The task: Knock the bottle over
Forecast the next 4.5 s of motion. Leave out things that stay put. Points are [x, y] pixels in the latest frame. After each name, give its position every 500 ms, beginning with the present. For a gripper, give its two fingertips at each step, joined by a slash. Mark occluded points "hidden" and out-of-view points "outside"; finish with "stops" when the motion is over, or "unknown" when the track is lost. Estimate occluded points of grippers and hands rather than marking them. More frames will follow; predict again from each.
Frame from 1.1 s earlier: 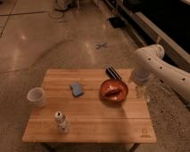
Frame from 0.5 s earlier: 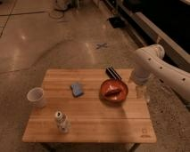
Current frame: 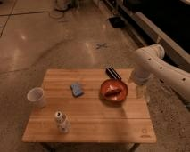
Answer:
robot's right gripper: [137, 97]/[127, 82] [137, 97]/[128, 82] [137, 97]/[127, 82] [135, 104]/[122, 89] [131, 121]/[114, 105] [119, 129]/[101, 116] [106, 138]/[86, 126] [105, 139]/[86, 127] [97, 135]/[78, 124] [86, 130]/[67, 121]

